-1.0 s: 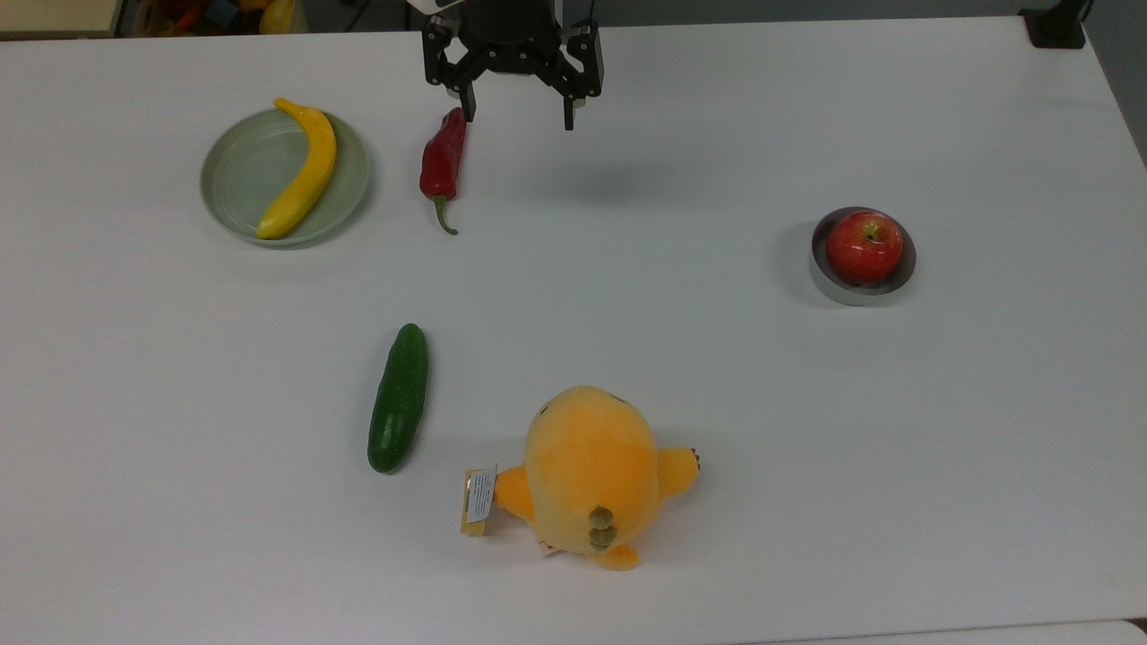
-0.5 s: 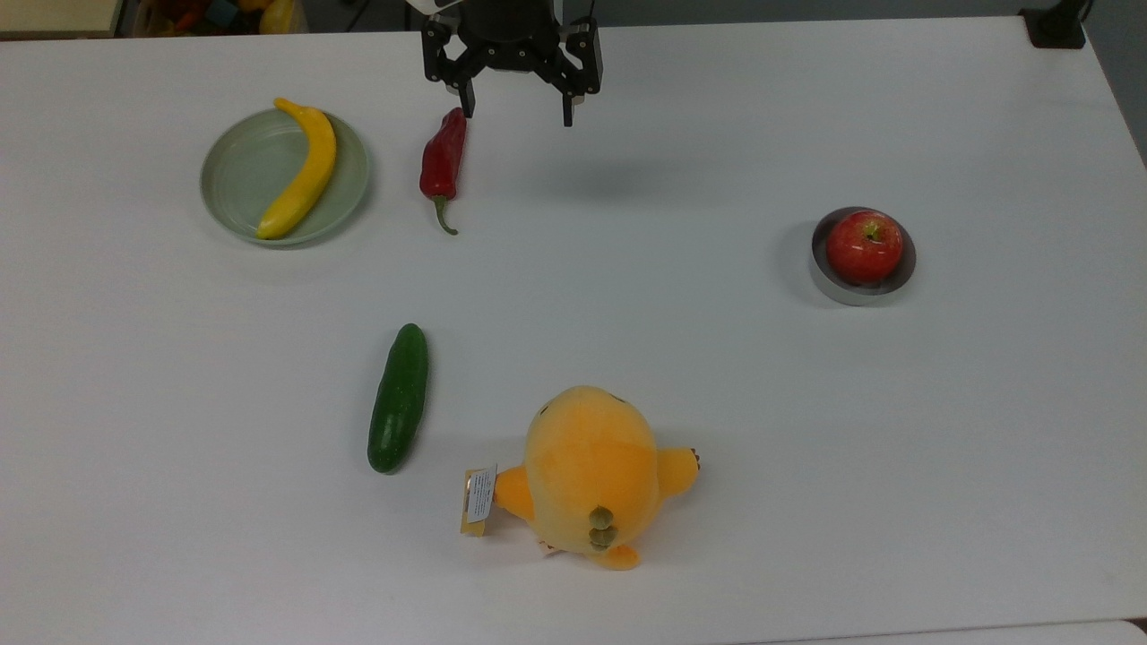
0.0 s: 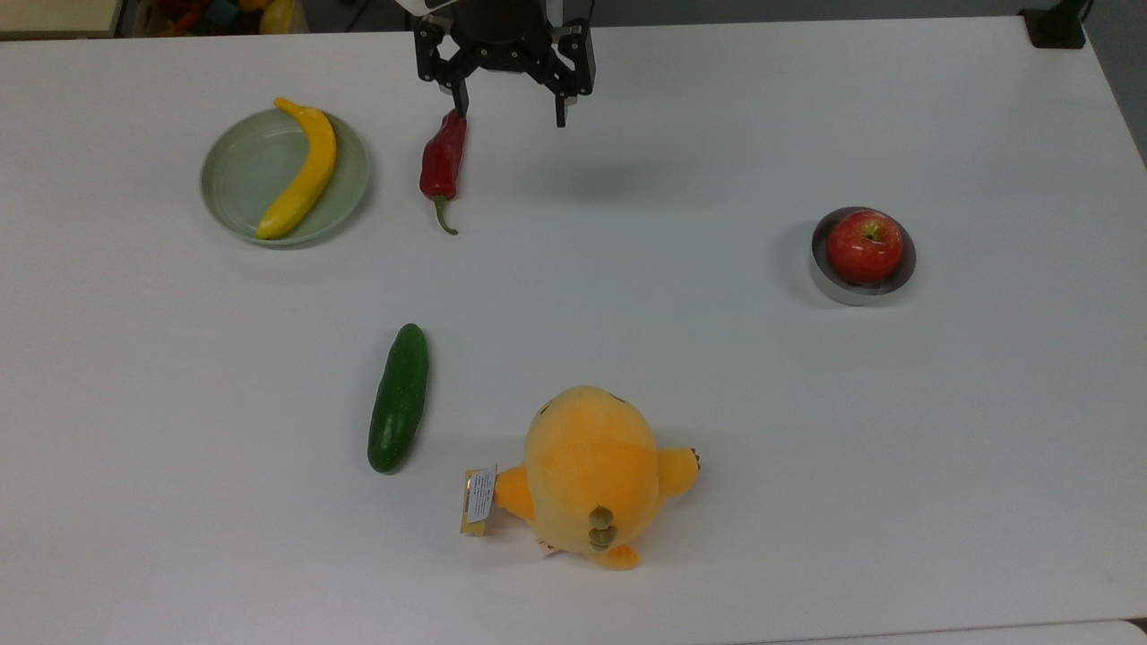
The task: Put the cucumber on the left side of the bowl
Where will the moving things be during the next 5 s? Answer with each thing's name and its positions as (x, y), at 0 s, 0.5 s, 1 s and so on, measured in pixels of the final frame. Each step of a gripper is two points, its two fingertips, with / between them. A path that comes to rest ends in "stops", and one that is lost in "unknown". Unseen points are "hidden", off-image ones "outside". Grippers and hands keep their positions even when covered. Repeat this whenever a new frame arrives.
green cucumber: (400, 398) (400, 398) (400, 398) (400, 398) (400, 398) (400, 398) (400, 398) (400, 398) (394, 398) (403, 379) (486, 318)
gripper: (466, 112)/(557, 120) (467, 113)/(557, 122) (455, 116)/(545, 125) (421, 148)/(507, 161) (370, 239)/(457, 253) (330, 303)/(417, 319) (346, 355)/(430, 367) (348, 366)/(430, 375) (363, 387)/(422, 392) (369, 391)/(412, 395) (459, 306)/(503, 308)

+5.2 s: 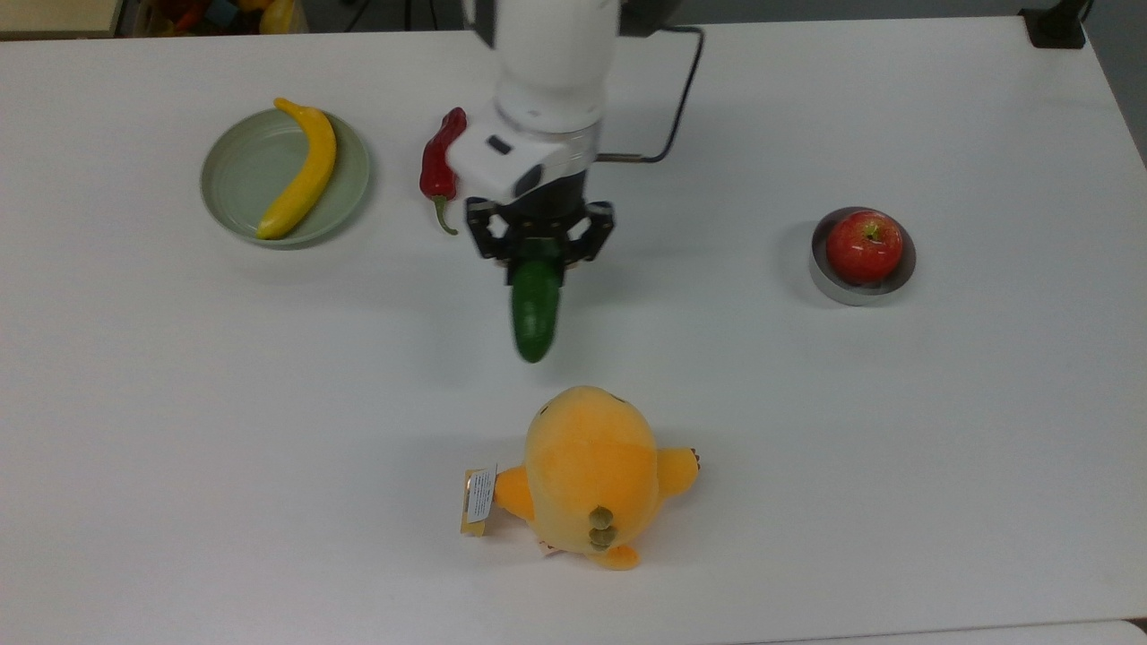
green cucumber: (538, 283) (728, 249) (901, 215) (953, 202) (973, 224) (971, 235) (962, 239) stops
gripper: (505, 282)/(550, 283) (699, 244)/(744, 244) (869, 214)/(915, 211) (931, 202)/(973, 194) (951, 224)/(991, 213) (947, 234)/(987, 223) (937, 236)/(996, 220) (952, 229)/(1020, 211) (942, 108)/(1032, 93) (644, 48)/(735, 56) (487, 120)/(578, 125)

